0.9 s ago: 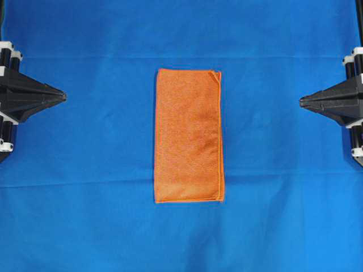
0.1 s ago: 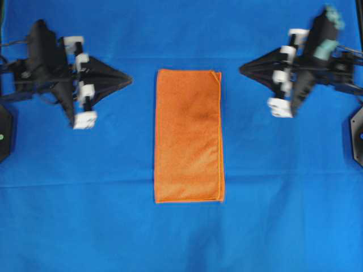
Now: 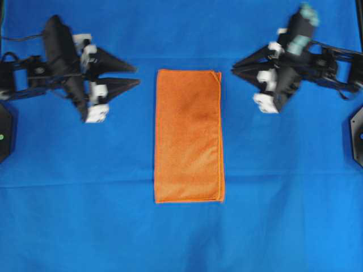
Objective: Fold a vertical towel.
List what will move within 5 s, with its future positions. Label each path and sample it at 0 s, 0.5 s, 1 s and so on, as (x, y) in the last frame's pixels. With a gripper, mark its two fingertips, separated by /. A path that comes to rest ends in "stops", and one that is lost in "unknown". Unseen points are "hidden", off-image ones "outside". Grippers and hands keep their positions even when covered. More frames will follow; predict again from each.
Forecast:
orange towel: (189, 136) (189, 136) (189, 136) (189, 134) (193, 106) (193, 95) (193, 100) (192, 118) (192, 124) stops
robot's left gripper: (136, 66)/(141, 85) (151, 59)/(164, 86) (158, 64)/(166, 79) (162, 71)/(164, 75) (167, 40)/(169, 44) (166, 28)/(168, 32) (160, 38)/(162, 43) (159, 105)/(160, 110) (159, 140)/(159, 145) (161, 147)/(161, 152) (160, 137)/(158, 165)
robot's right gripper: (228, 80)/(236, 60) (211, 81)/(225, 56) (212, 82)/(221, 64) (214, 79)/(219, 70) (222, 50)/(227, 41) (223, 40)/(229, 31) (223, 43)/(228, 33) (224, 104)/(226, 93) (224, 137)/(226, 126) (223, 139)/(225, 128) (221, 156)/(226, 125)

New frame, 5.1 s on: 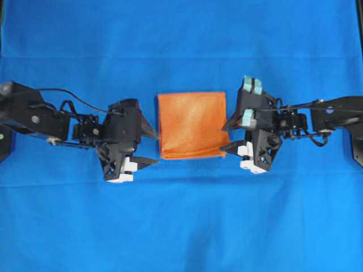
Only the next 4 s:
robot's left gripper: (159, 136)/(157, 165) (144, 124)/(141, 156) (88, 106)/(82, 142) (48, 105)/(42, 139) (48, 108)/(42, 139) stops
robot's right gripper: (220, 156)/(225, 125) (235, 144)/(235, 105) (290, 130)/(288, 87) (309, 128)/(308, 88) (307, 130)/(306, 93) stops

